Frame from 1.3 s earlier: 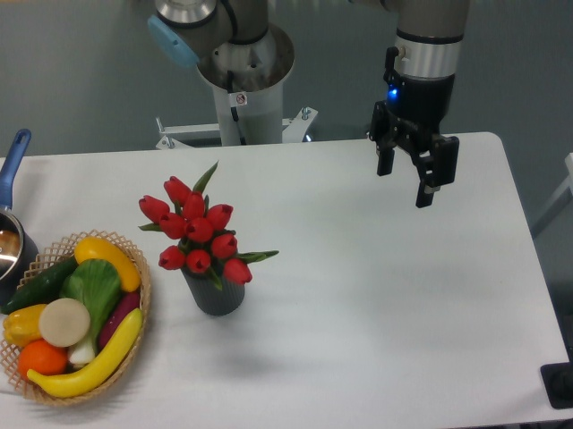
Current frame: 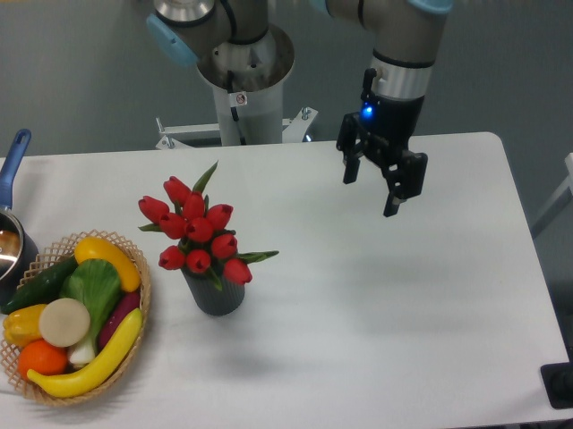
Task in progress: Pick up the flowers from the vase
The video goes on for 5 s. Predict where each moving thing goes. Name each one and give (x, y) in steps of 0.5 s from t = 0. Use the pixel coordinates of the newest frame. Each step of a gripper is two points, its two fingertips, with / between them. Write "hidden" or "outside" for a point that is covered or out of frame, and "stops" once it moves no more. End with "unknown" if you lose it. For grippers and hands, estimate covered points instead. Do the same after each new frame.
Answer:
red tulip bouquet: (201, 230) (201, 230) (201, 230) (201, 230) (201, 230) (201, 230) (197, 234) (195, 234) (193, 223) (204, 203) (217, 182)
gripper: (390, 212)/(352, 182) (346, 223)/(306, 192) (298, 239)/(256, 204) (251, 253)/(214, 214) (232, 256)/(198, 216) (221, 265)/(188, 223) (212, 263)/(190, 235) (208, 261)/(189, 236) (208, 253)/(187, 228) (209, 236)/(184, 210) (218, 219)/(193, 192)

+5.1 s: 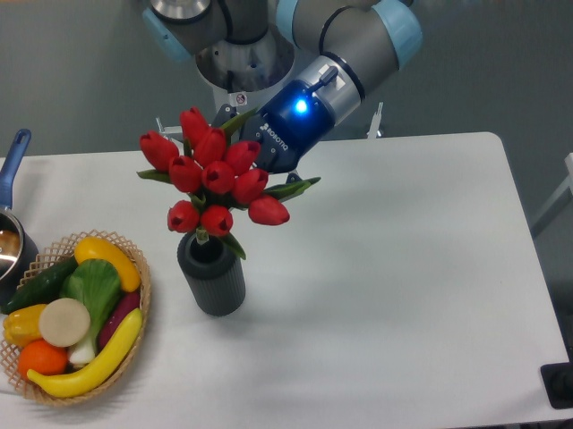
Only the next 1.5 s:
red tulip bouquet: (220, 178) (234, 167) (265, 164) (291, 166)
gripper: (220, 214)/(194, 186) (225, 208)/(199, 180) (253, 202)/(224, 173) (306, 213)/(275, 187)

